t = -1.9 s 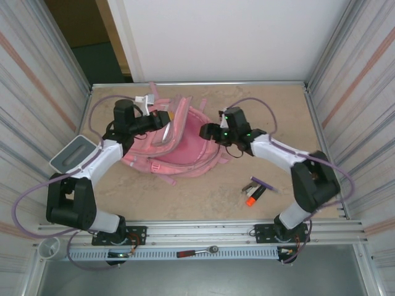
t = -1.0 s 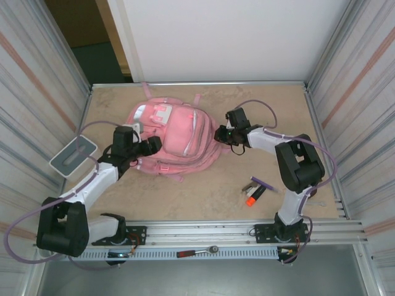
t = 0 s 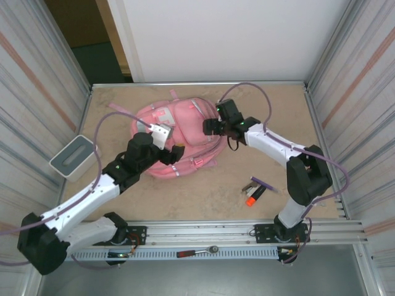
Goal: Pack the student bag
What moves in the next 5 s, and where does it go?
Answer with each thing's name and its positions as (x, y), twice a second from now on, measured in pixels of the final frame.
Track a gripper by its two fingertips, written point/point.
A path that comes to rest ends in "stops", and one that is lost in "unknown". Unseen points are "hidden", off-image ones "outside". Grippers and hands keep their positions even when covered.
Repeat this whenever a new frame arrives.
robot's left gripper: (166, 136)/(182, 145) (145, 137)/(166, 148) (162, 150)/(173, 169) (169, 155)/(172, 163) (171, 159)/(172, 160) stops
robot's right gripper: (208, 126)/(226, 124) (209, 138)/(230, 130) (217, 145)/(238, 138) (211, 155)/(230, 147) (202, 160)/(218, 147) (202, 163)/(217, 150) (197, 167)/(209, 153) (192, 169)/(202, 153) (191, 162)/(199, 150) (194, 157)/(196, 154) (195, 157)/(195, 157)

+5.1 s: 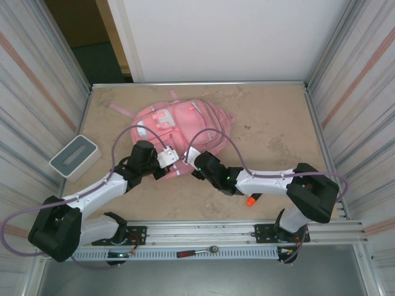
pink backpack: (180, 137) (182, 138) (183, 139) (182, 139) (180, 138) (178, 138) (175, 139) (172, 139) (169, 139) (166, 140) (164, 141)
robot's left gripper: (172, 160)/(173, 161) (173, 160)/(174, 161) (172, 159)/(173, 160) (168, 155)/(170, 159) (185, 152)/(189, 165) (191, 154)/(192, 155) (172, 151)/(175, 159) (194, 151)/(198, 165) (196, 154)/(196, 154) (180, 156)/(181, 157) (175, 152)/(181, 164)
robot's right gripper: (196, 157)/(196, 157) (203, 155)/(203, 155) (219, 152)/(219, 152) (219, 152)/(219, 152) (214, 152)/(214, 152) (212, 153)/(212, 153) (214, 149)/(214, 149) (209, 151)/(209, 151) (208, 152)/(208, 152) (207, 144)/(207, 144) (206, 141)/(206, 141)

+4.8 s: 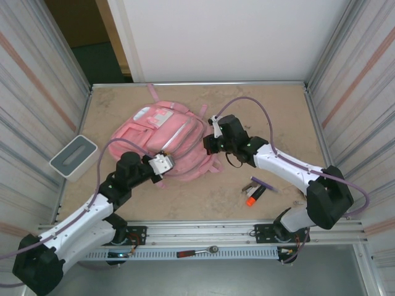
pink backpack: (164, 141) (165, 141) (168, 143) (171, 145) (171, 145) (170, 146) (168, 147) stops
robot's left gripper: (170, 155)/(173, 161) (192, 150)/(196, 163) (194, 151)/(195, 153) (177, 157)/(178, 158) (180, 153)/(186, 167) (191, 150)/(193, 160) (182, 155)/(182, 156) (172, 162)/(173, 162) stops
robot's right gripper: (205, 140)/(205, 140) (206, 142)/(206, 142) (208, 145)/(208, 145) (213, 146)/(213, 146) (209, 146)/(209, 146) (207, 147)/(207, 147) (206, 145)/(206, 145) (203, 143)/(203, 143) (203, 136)/(203, 136) (202, 133)/(202, 133) (201, 132)/(201, 132)

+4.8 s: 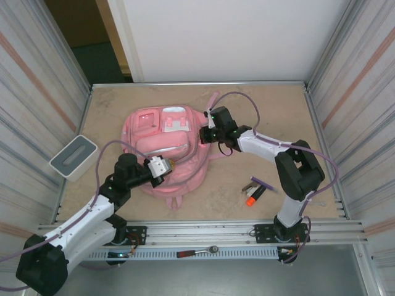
pink backpack: (166, 149) (166, 148) (167, 148) (176, 145) (183, 134) (183, 131) stops
robot's left gripper: (174, 164)/(174, 165) (174, 164)/(174, 165) (174, 165)/(175, 166) (176, 163)/(176, 164) (152, 139)/(162, 145) (145, 134)/(163, 137) (164, 134)/(185, 142) (157, 135)/(177, 142) (144, 147)/(165, 151) (161, 149)/(175, 151) (165, 148)/(171, 149)
robot's right gripper: (202, 133)/(202, 133) (199, 130)/(208, 130) (205, 119)/(214, 122) (208, 126)/(208, 127) (219, 141)/(222, 142) (208, 144)/(218, 143) (206, 141)/(216, 140) (207, 144)/(217, 144) stops

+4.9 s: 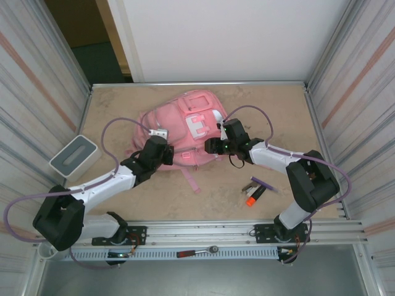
pink backpack: (181, 131) (181, 131) (181, 131) (185, 133) (186, 133) (187, 133) (186, 133) (184, 133) (188, 134) (193, 134) (192, 134)
robot's left gripper: (165, 147)/(171, 148) (165, 151)/(172, 152) (166, 152)/(167, 152) (174, 156)/(174, 156) (177, 157)/(177, 157) (168, 156)/(169, 156) stops
robot's right gripper: (207, 145)/(217, 145) (207, 146)/(217, 145) (208, 146)/(218, 146) (212, 137)/(224, 142) (214, 137)/(215, 138) (219, 129)/(219, 130) (214, 129)/(222, 132) (205, 137)/(215, 139) (218, 132)/(219, 132) (215, 140)/(229, 141) (204, 155)/(213, 156)

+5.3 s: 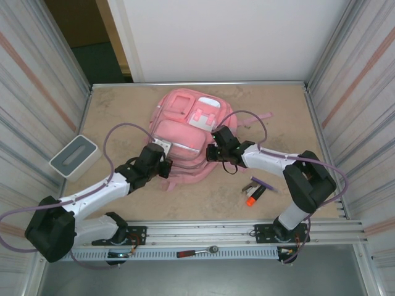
pink backpack: (192, 134) (186, 136) (186, 136) (184, 136) (182, 135) (182, 135) (180, 135) stops
robot's left gripper: (167, 160)/(168, 160) (173, 164)/(173, 164) (174, 165)/(175, 165) (173, 164)/(173, 164) (170, 167)/(170, 167) (171, 168)/(172, 168) (169, 167)/(169, 167) (172, 166)/(173, 166) (176, 168)/(176, 168) (168, 163)/(168, 163) (159, 161)/(167, 163)
robot's right gripper: (209, 152)/(210, 152) (221, 140)/(224, 140) (207, 164)/(218, 165) (211, 163)/(211, 163) (222, 150)/(222, 150) (211, 161)/(223, 163) (216, 164)/(220, 164) (222, 150)/(227, 150) (217, 162)/(229, 164) (221, 160)/(222, 160) (219, 159)/(220, 159)

